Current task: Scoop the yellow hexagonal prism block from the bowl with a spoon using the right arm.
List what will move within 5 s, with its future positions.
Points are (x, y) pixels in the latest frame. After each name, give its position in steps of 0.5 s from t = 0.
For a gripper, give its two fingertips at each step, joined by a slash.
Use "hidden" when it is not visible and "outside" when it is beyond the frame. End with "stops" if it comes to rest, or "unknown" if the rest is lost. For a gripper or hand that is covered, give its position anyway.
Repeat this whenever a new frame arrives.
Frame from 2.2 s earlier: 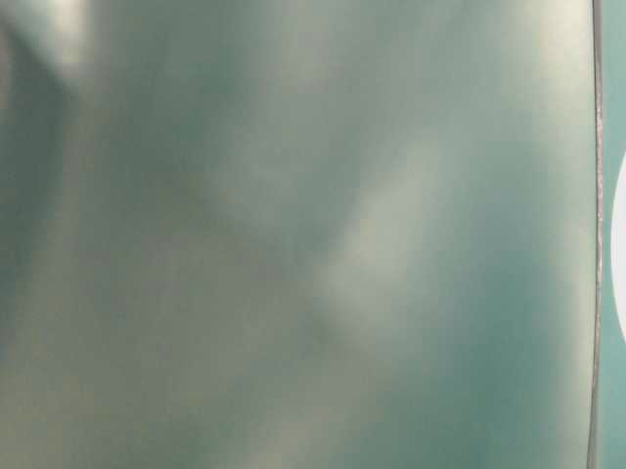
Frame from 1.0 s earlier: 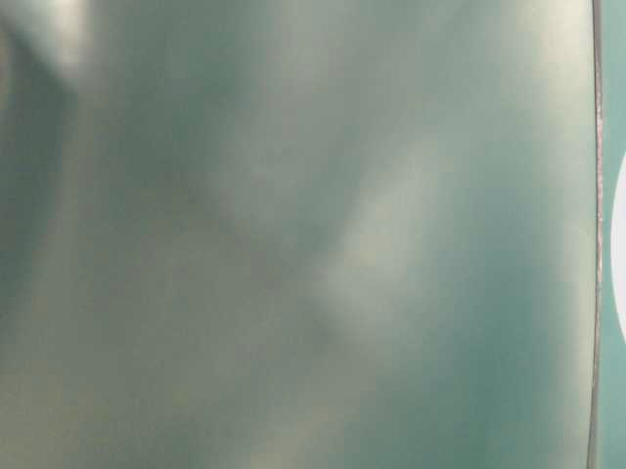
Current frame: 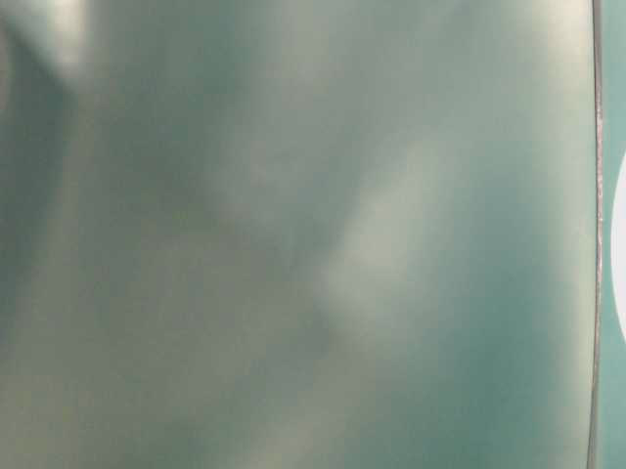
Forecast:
red plastic spoon: hidden hidden hidden hidden hidden hidden hidden hidden hidden (588, 86) (610, 97)
black robot gripper: outside outside outside outside outside outside outside outside outside (547, 57)/(550, 49) (593, 87)/(594, 80)

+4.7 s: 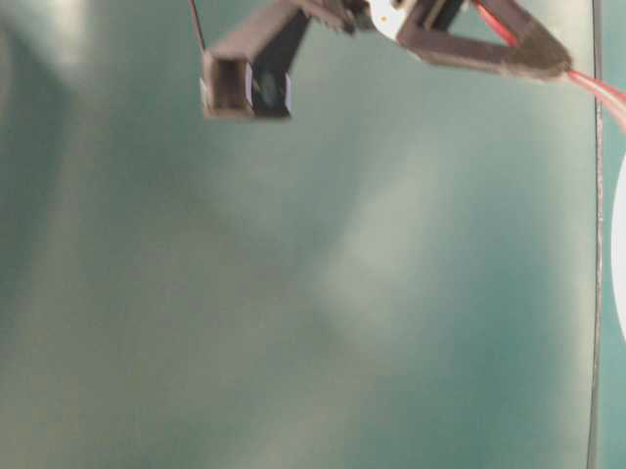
red plastic spoon: (601, 91) (616, 101) (623, 136) (623, 179) (623, 202) (623, 219) (593, 233) (542, 248) (491, 263) (388, 236) (346, 200)
yellow hexagonal prism block: hidden hidden hidden hidden hidden hidden hidden hidden (497, 349) (391, 302) (349, 266)
black robot gripper: (567, 71)/(569, 64) (609, 97)/(610, 90) (624, 139)/(624, 132) (624, 179)/(624, 173) (623, 199)/(623, 193) (613, 212)/(614, 205) (576, 220)/(580, 214) (522, 228)/(528, 221) (468, 236)/(475, 229) (367, 204)/(375, 197) (326, 167)/(339, 161)

